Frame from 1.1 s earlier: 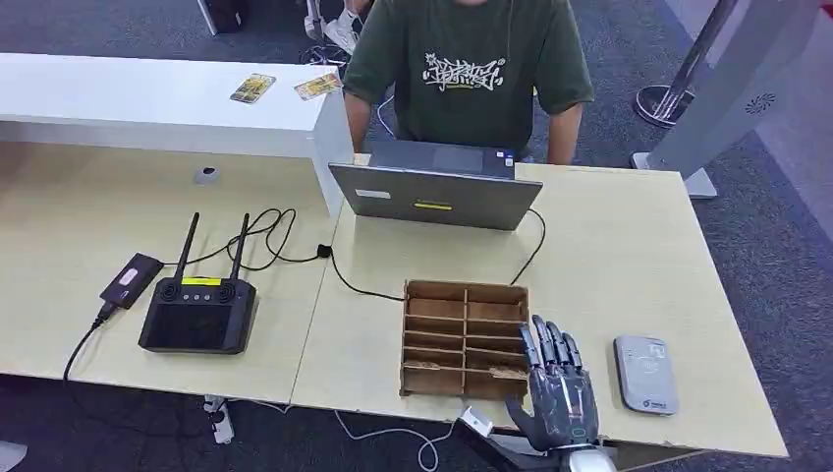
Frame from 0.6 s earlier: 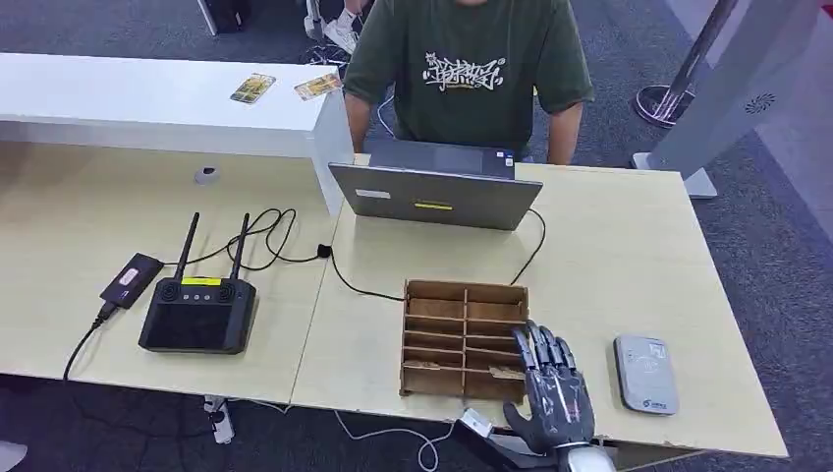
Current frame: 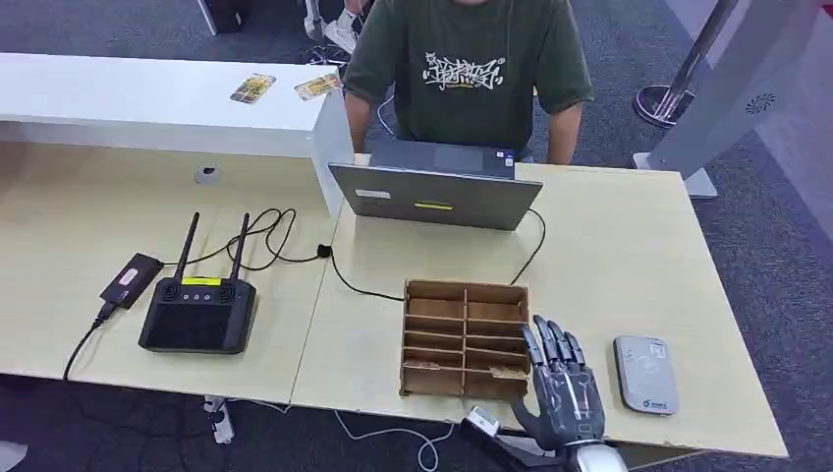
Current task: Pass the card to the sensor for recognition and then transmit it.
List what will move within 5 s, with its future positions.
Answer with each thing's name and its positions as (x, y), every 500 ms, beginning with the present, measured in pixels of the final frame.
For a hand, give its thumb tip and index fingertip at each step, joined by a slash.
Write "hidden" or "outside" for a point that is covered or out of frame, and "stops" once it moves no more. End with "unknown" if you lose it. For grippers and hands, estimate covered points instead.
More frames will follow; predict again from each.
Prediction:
small yellow printed card: (509, 376) (509, 376) (509, 376) (512, 373) (513, 370) (518, 366) (527, 357) (537, 345) hidden (534, 137) (549, 81)
five-fingered robot hand: (514, 402)/(526, 327) (515, 402)/(527, 327) (518, 395)/(526, 338) (523, 381)/(524, 358) (525, 374)/(522, 359) (530, 363)/(525, 352) (538, 351)/(532, 339) (547, 339)/(540, 325) (547, 264)/(539, 248) (544, 155)/(538, 140) (558, 81)/(557, 63)
person's hand: outside outside outside outside outside (538, 159)/(545, 167) (534, 153)/(537, 162) (527, 142)/(523, 153) (520, 134)/(513, 147) (517, 131)/(506, 147) (528, 92)/(515, 109)

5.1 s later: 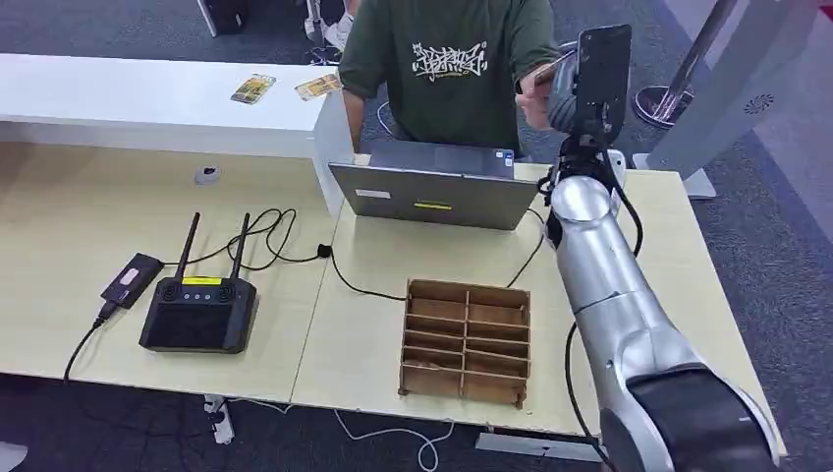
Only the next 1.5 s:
small yellow printed card: (553, 67) (544, 68) (538, 69) (364, 71)
five-fingered robot hand: (562, 68)/(562, 50) (553, 76)/(554, 56) (541, 77)/(557, 60) (517, 80)/(590, 27)
person's hand: (531, 82)/(518, 99) (528, 81)/(517, 94) (525, 81)/(514, 93) (368, 69)/(368, 81)

